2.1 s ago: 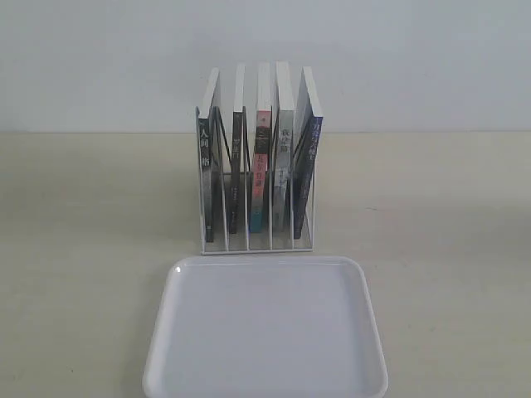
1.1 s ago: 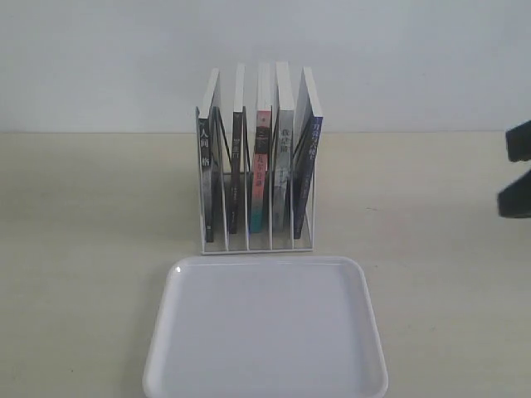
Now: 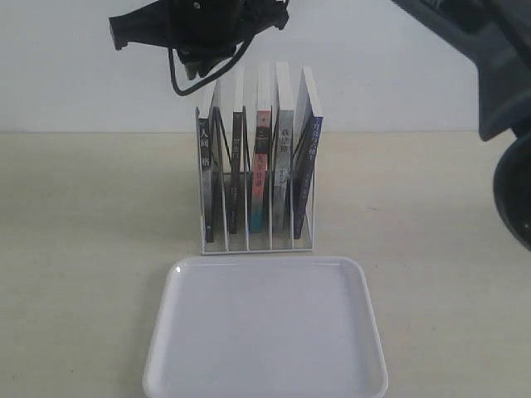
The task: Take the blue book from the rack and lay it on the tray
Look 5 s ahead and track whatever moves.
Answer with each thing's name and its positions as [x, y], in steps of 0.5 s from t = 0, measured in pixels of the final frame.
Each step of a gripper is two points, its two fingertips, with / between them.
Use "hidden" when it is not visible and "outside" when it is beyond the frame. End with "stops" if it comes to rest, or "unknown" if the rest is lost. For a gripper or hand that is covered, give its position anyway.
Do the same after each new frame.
black book with white title: [208, 154] [208, 154] [209, 154] [214, 153] [214, 132] [213, 115] [213, 116] [214, 145] [214, 154] stops
robot's right gripper: [192, 73]/[200, 71] [176, 111]/[220, 105] [195, 117]/[220, 113] [202, 114]/[213, 113] [206, 90]/[215, 90] [206, 56]/[216, 56] [206, 60]/[216, 60] [205, 100]/[216, 100] [184, 34]/[240, 34] [223, 42]/[258, 42] [244, 82]/[277, 79]

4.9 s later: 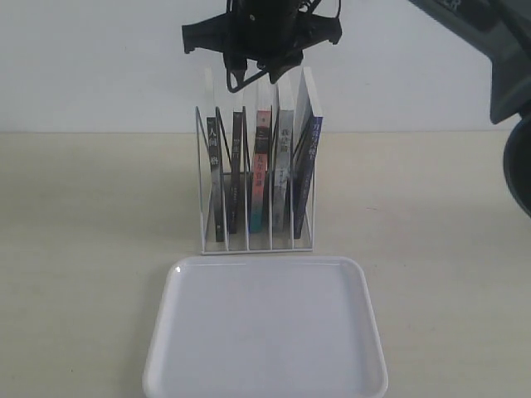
robot's right gripper: [240, 80]/[273, 77] [248, 93]/[281, 90] [246, 96]/[279, 93] [247, 95]/[279, 92] [245, 77]/[278, 75] [241, 84]/[274, 82] [244, 90]/[276, 87] [247, 92]/[279, 88] [246, 94]/[277, 90] [246, 115]/[272, 112] [252, 118]/[266, 116]

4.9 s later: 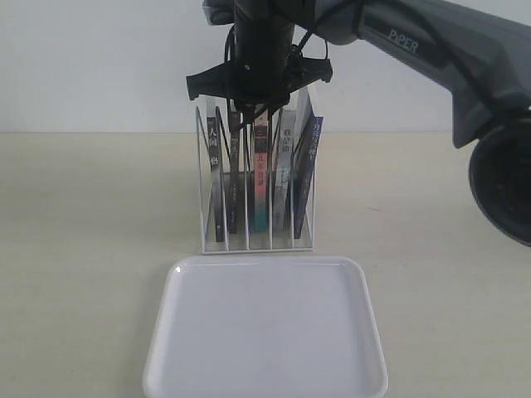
pink and teal book: [261, 148] [263, 138] [265, 128] [266, 124] [266, 126] [265, 138] [264, 145] [263, 159] stops
robot's right gripper: [251, 118]/[266, 116] [257, 98]/[272, 96] [259, 79]/[275, 78] [259, 79]/[275, 78] [259, 79]/[275, 78] [257, 102]/[273, 101] [256, 104]/[271, 103] [247, 102]/[278, 99] [246, 46]/[289, 45] outside outside/[344, 1]

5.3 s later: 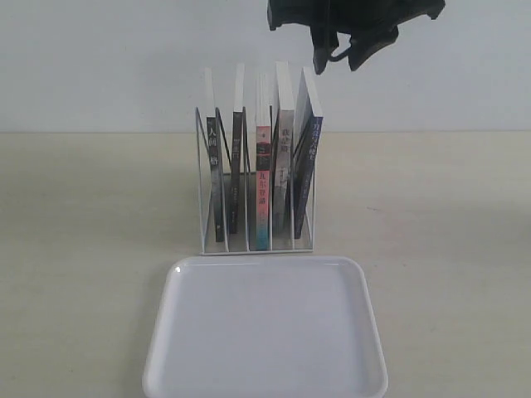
blue book: [308, 153] [308, 153] [308, 153] [308, 153] [308, 153] [308, 153] [308, 153] [308, 153] [309, 153] [313, 147] [320, 133]
white wire book rack: [257, 180] [257, 180] [257, 180] [257, 180] [257, 180] [257, 180] [257, 180] [257, 180] [258, 180] [262, 172] [266, 150]
robot's right gripper: [318, 67]/[353, 64] [313, 79]/[347, 76] [305, 85]/[338, 83] [296, 106]/[329, 104] [296, 112]/[328, 109] [295, 115]/[327, 113] [298, 124]/[329, 120] [297, 113]/[327, 109] [299, 123]/[328, 119] [307, 118]/[319, 117] [321, 82]/[335, 81]

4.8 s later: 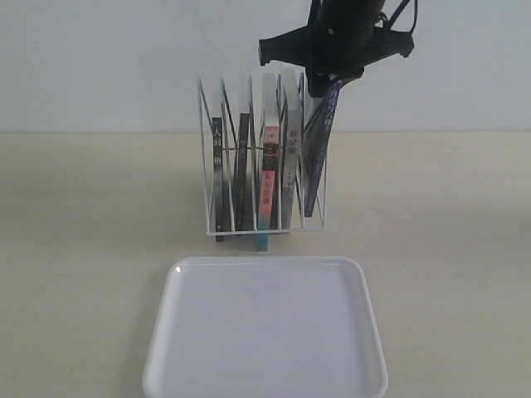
blue book: [318, 136] [324, 127] [316, 148] [313, 159] [315, 163] [315, 163] [316, 159] [317, 155] [327, 122] [343, 69] [374, 39]
white wire book rack: [265, 155] [268, 141] [264, 168] [263, 182] stops
robot's right gripper: [316, 90]/[330, 89] [324, 74]/[338, 74] [315, 105]/[328, 104] [307, 120]/[327, 118] [304, 111]/[336, 109] [312, 102]/[326, 101] [308, 121]/[322, 120] [311, 120]/[320, 120] [320, 87]/[331, 86] [347, 5]/[359, 5] outside

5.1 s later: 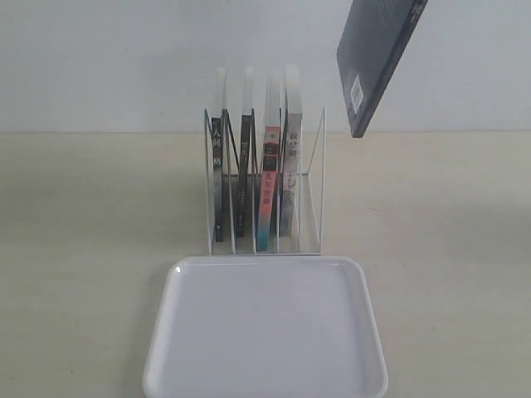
blue book: [381, 35] [371, 38] [399, 118] [421, 219] [392, 263] [372, 257] [368, 253] [367, 256] [331, 275] [296, 295] [267, 310]
robot's right gripper: outside outside [411, 36]/[427, 38] [427, 157]/[443, 156] [382, 204]/[397, 203] [368, 194]/[381, 193] [361, 195]/[375, 193] [360, 207]/[374, 206] [345, 214]/[358, 212] [290, 222]/[343, 220] [236, 172]/[290, 176]

